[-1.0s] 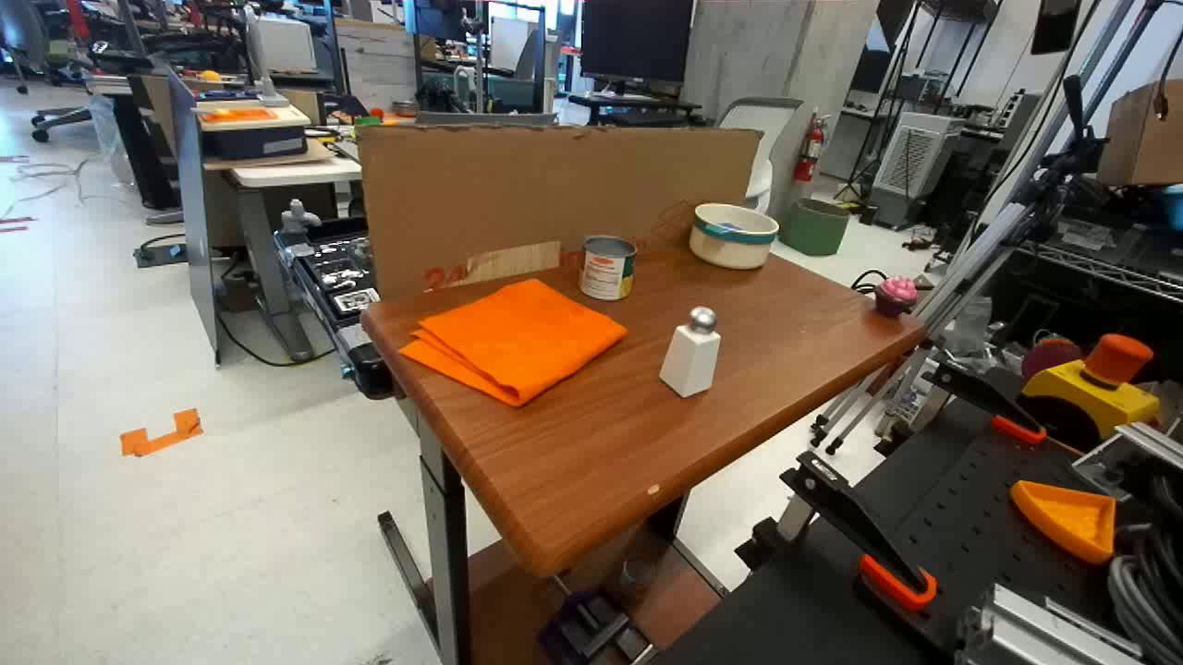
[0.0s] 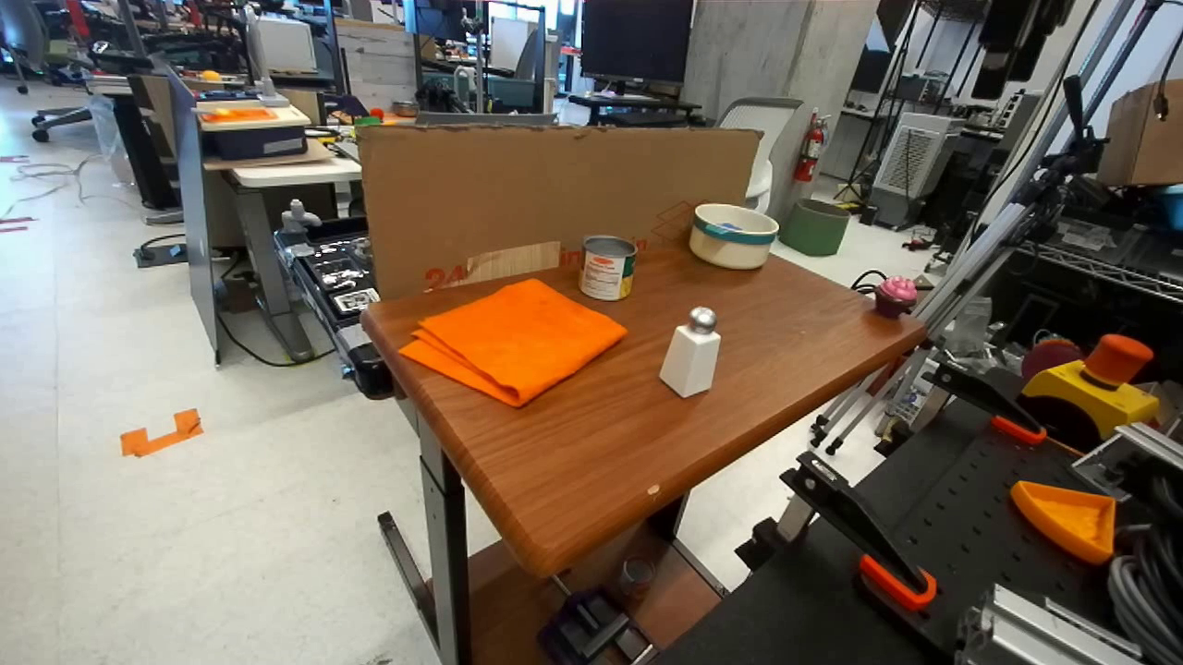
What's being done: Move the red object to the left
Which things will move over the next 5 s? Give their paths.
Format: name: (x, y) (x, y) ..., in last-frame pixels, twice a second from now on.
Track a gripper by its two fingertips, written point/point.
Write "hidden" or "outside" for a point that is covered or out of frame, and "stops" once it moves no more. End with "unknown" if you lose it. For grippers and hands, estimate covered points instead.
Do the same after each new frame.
pink toy cupcake: (895, 296) (895, 296) (895, 296) (895, 296) (895, 296) (895, 296) (891, 290) (818, 276) (736, 308) (714, 316) (712, 316)
gripper: (1016, 82)/(987, 100) (960, 159)/(932, 170) (922, 218)/(894, 230) (914, 253)/(887, 266) (910, 275)/(886, 291) (896, 302)/(883, 314) (891, 297)/(879, 308) (816, 284)/(805, 295) (724, 317)/(709, 333) (711, 321)/(691, 341) (750, 297)/(733, 324)

